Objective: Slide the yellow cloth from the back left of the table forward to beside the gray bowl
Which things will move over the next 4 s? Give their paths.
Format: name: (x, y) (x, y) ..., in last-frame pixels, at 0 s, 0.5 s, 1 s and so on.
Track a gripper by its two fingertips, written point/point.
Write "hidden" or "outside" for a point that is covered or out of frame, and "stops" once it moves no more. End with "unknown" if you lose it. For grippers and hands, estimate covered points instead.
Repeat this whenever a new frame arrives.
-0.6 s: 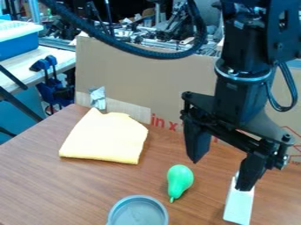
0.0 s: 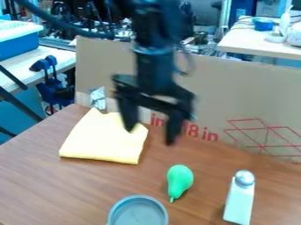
yellow cloth: (105, 138) (105, 138) (105, 138) (105, 138) (105, 138) (104, 141) (103, 144) (99, 175) (97, 194)
black robot gripper: (129, 131)/(169, 145) (113, 125)/(149, 136) (97, 118)/(128, 127) (80, 112)/(107, 118) (82, 116)/(108, 122) (83, 136)/(109, 140) (83, 155)/(111, 158) (79, 185)/(110, 191) (76, 203)/(110, 211)

